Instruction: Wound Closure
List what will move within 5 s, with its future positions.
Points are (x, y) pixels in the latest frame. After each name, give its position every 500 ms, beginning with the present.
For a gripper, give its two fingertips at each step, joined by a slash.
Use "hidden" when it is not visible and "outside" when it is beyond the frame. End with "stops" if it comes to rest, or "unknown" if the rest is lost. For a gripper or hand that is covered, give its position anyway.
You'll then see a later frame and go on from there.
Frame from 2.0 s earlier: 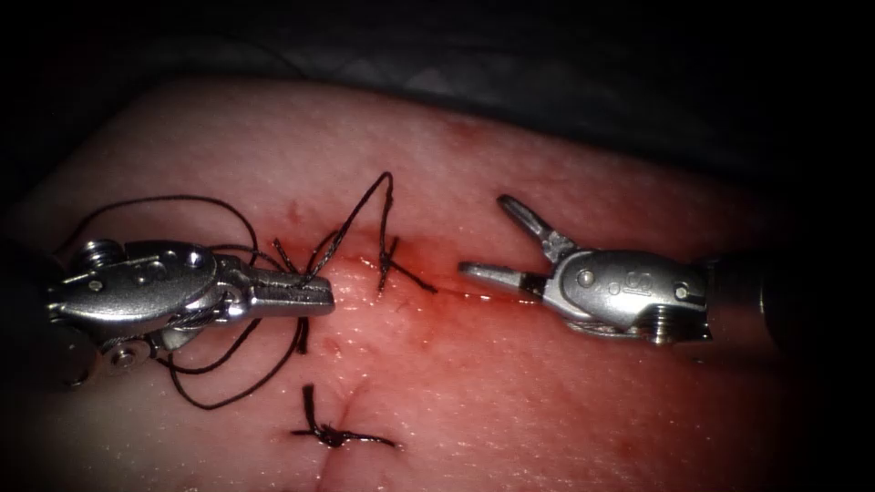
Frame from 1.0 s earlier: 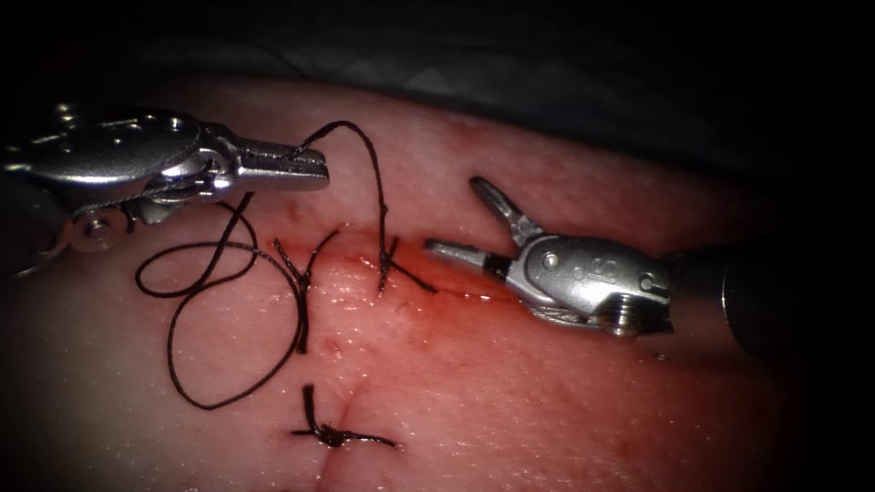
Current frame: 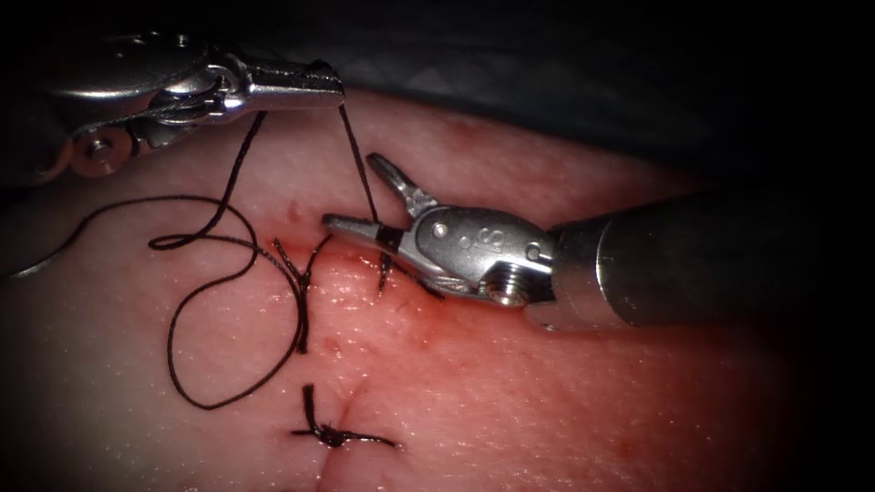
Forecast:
black suture thread: (224, 246) (224, 247) (224, 247) (224, 246) (218, 245) (213, 245) (237, 260) (310, 286) (373, 312) (383, 328) (383, 335)
left gripper: (340, 82)/(344, 97) (341, 86)/(345, 101) (339, 90)/(343, 106) (332, 94)/(336, 110) (322, 96)/(326, 111) (319, 98)/(323, 114) (394, 138)/(399, 156) (596, 230)/(601, 247) (769, 328)/(773, 344) (827, 471)/(830, 487) outside
right gripper: (370, 156)/(324, 220) (346, 157)/(301, 219) (327, 162)/(291, 212) (317, 175)/(302, 196) (344, 167)/(319, 210) (403, 156)/(365, 221) (521, 145)/(484, 206) (646, 137)/(616, 188) (751, 137)/(722, 182) (777, 135)/(746, 179) (745, 137)/(716, 184)

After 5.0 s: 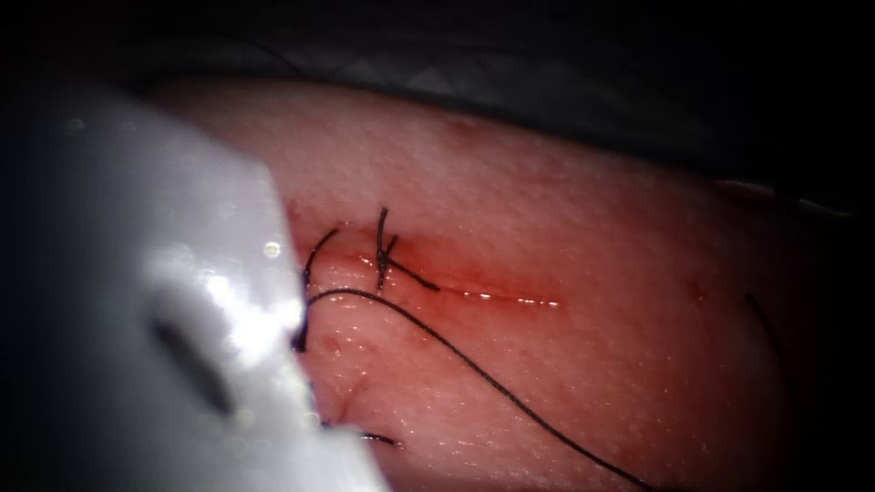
left gripper: outside outside outside outside (407, 279)/(425, 450) (319, 249)/(341, 409) (232, 218)/(258, 369) (193, 230)/(231, 355) (186, 270)/(241, 360) (229, 304)/(265, 359) (284, 336)/(291, 357)
right gripper: (745, 137)/(716, 184) (737, 138)/(708, 186) (720, 138)/(692, 186) (703, 138)/(676, 187) (678, 143)/(651, 196) (640, 154)/(615, 219) (602, 166)/(578, 241) (583, 172)/(560, 251) (577, 174)/(555, 254) stops

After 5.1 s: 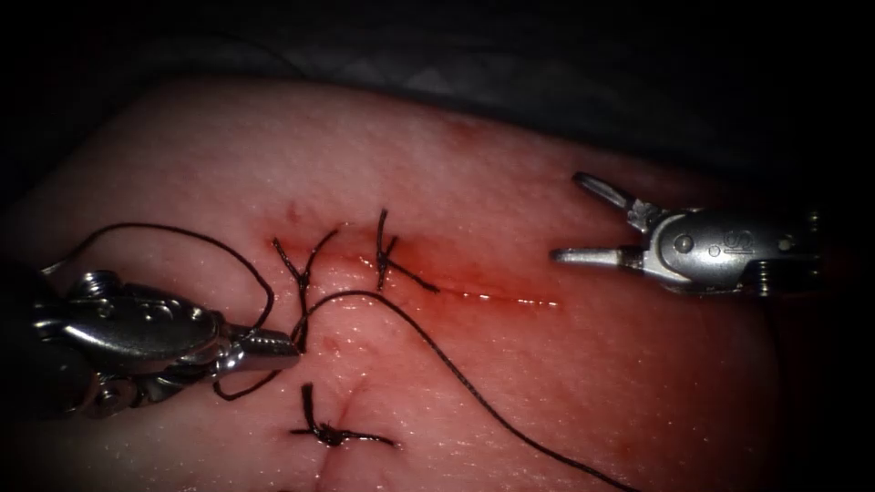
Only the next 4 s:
black suture thread: (383, 336) (409, 353) (476, 364) (552, 356) (571, 346) (563, 351) (563, 361) stops
curved suture needle: (22, 276) hidden hidden (191, 358) (254, 366) (254, 366) hidden hidden (254, 366)
left gripper: (295, 343)/(297, 357) (447, 378)/(454, 394) (611, 367)/(619, 382) (720, 306)/(725, 319) (752, 283)/(774, 331) (581, 261)/(637, 429) (414, 276)/(438, 452) (335, 237)/(347, 388) (255, 197)/(256, 323)
right gripper: (576, 176)/(552, 256) (586, 175)/(561, 254) (605, 174)/(581, 252) (677, 171)/(652, 244) (690, 171)/(666, 242) (673, 170)/(647, 242) (648, 169)/(625, 244) (618, 170)/(597, 251) (588, 172)/(570, 257)

